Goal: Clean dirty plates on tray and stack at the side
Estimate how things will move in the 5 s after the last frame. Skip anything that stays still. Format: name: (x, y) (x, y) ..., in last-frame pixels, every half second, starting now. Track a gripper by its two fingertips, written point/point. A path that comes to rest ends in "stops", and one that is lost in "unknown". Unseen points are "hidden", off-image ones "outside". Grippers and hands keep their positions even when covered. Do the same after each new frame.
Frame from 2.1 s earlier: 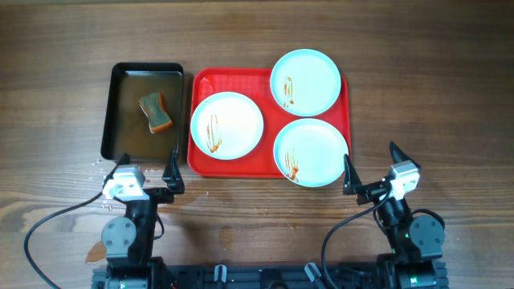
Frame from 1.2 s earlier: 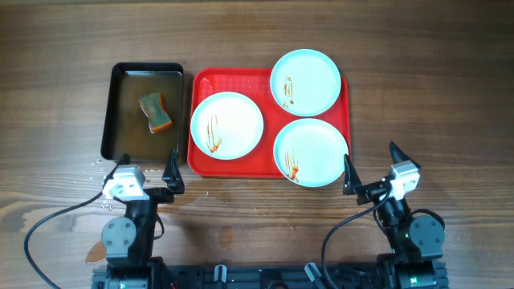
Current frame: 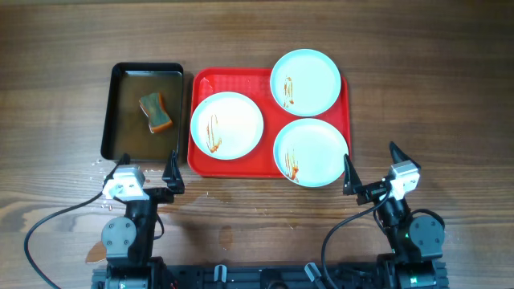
robot's left gripper: (129, 154)/(170, 151) (129, 154)/(170, 151) (129, 154)/(170, 151) (129, 154)/(170, 151) (122, 149)/(165, 146) (124, 121)/(168, 114) (167, 127)/(200, 119) (142, 125)/(176, 102) (135, 121)/(169, 99) stops
robot's right gripper: (347, 155)/(389, 143) (347, 155)/(389, 143) (347, 155)/(389, 143) (351, 153)/(393, 143) (353, 151)/(395, 142) (339, 107)/(379, 94) (301, 83)/(324, 79) (292, 83)/(320, 82) (291, 104)/(312, 106) (259, 117)/(273, 115) (258, 125)/(263, 125)

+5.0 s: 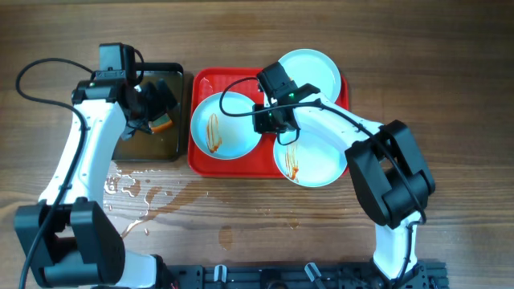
green and orange sponge: (156, 112) (156, 112) (156, 112) (157, 114) (175, 122) (198, 131) (220, 140) (222, 139) (225, 137) (227, 135) (203, 124)
robot's left gripper: (138, 123)/(171, 102) (143, 113)/(166, 97) (150, 115)/(169, 102) (155, 116)/(162, 111) (162, 116)/(162, 116) (210, 106)/(210, 106) (225, 143)/(225, 143) (207, 124)/(207, 124) (223, 122)/(223, 122) (230, 134)/(230, 134) (215, 132)/(215, 132)

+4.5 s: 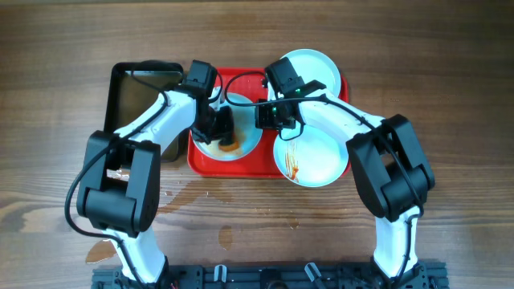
green and orange sponge: (227, 135) (203, 124) (180, 112) (160, 104) (156, 104) (153, 104) (150, 104) (150, 104) (156, 103) (182, 99) (197, 105)
light blue plate: (227, 127) (228, 124) (230, 122) (231, 118) (235, 108) (238, 98) (242, 83) (246, 66) (237, 101) (233, 123) (230, 121)
robot's left gripper: (230, 134)/(230, 134) (215, 132)/(215, 132) (210, 94)/(210, 94) (154, 101)/(154, 101) (147, 101)/(147, 101) (146, 101)/(146, 101) (146, 101)/(146, 101) (146, 101)/(146, 101) (149, 100)/(149, 100) (181, 97)/(182, 97) (207, 108)/(207, 108)
robot's right gripper: (259, 123)/(259, 123) (258, 124)/(258, 124) (257, 124)/(258, 124) (266, 110)/(267, 110) (279, 89)/(279, 89) (280, 85)/(280, 85) (274, 71)/(274, 71) (277, 62)/(277, 62) (276, 89)/(276, 89) (264, 121)/(269, 122) (261, 115)/(274, 116)

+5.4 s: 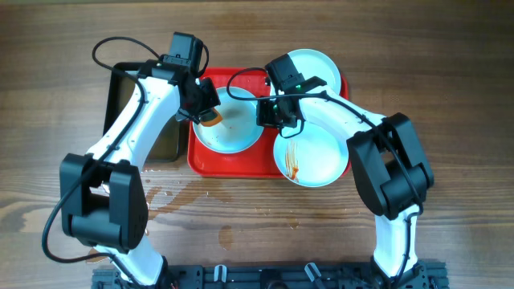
green and orange sponge: (209, 111) (230, 123) (236, 124) (229, 129) (221, 127) (220, 124) (222, 126) (225, 123) (227, 121) (218, 112) (190, 93)
robot's left gripper: (208, 108)/(208, 108) (232, 123)/(232, 123) (233, 131)/(233, 131) (230, 128)/(230, 128) (212, 120)/(212, 120) (232, 129)/(232, 129) (214, 136)/(214, 136) (208, 137)/(208, 137) (221, 149)/(222, 149) (219, 116)/(219, 116) (209, 100)/(209, 100)

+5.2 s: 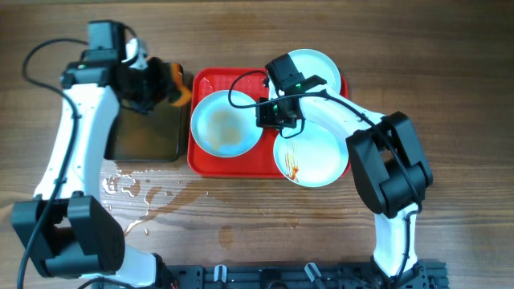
green and orange sponge: (178, 86) (168, 91) (161, 94) (161, 94) (161, 94) (161, 94) (161, 94) (161, 94) (190, 96) (208, 97) (211, 97)
light blue plate: (227, 124) (236, 110) (241, 97) (239, 87) (237, 77) (239, 80) (244, 92) (248, 93) (318, 72) (378, 93) (392, 104)
robot's left gripper: (176, 87)/(176, 87) (157, 94)/(157, 94) (157, 94)/(157, 94) (157, 94)/(157, 94) (157, 94)/(157, 94) (157, 94)/(157, 94) (157, 95)/(157, 94) (157, 95)/(157, 94) (190, 96)/(190, 96) (211, 97)/(211, 97) (211, 96)/(211, 96)
robot's right gripper: (260, 123)/(260, 123) (278, 88)/(279, 88) (276, 89)/(276, 89) (280, 78)/(280, 78) (263, 73)/(263, 73) (265, 76)/(265, 76) (271, 91)/(272, 91) (288, 83)/(288, 83) (353, 77)/(353, 77) (425, 108)/(426, 108) (417, 131)/(428, 140)

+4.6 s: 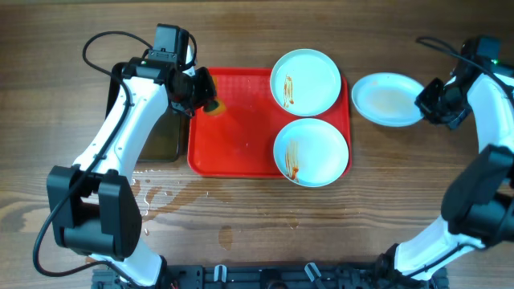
green and orange sponge: (211, 97) (211, 97) (211, 97) (211, 97) (209, 97) (210, 102) (224, 123) (224, 127) (222, 128) (221, 131) (220, 134)
light blue plate: (389, 100) (393, 106) (397, 112) (400, 116) stops
light blue plate: (311, 153) (310, 153) (310, 153) (298, 150) (268, 143) (244, 136) (238, 127) stops
robot's left gripper: (211, 97)/(211, 97) (211, 96)/(211, 96) (211, 96)/(211, 96) (211, 96)/(211, 96) (208, 96)/(208, 96) (207, 100)/(207, 100) (228, 120)/(228, 120) (232, 137)/(232, 137) (219, 130)/(219, 130) (235, 128)/(235, 128) (209, 129)/(209, 129)
robot's right gripper: (423, 116)/(423, 117) (406, 125)/(418, 134) (344, 155)/(356, 159) (337, 164)/(337, 164) (284, 142)/(284, 142) (274, 133)/(279, 134) (271, 132)/(271, 132) stops

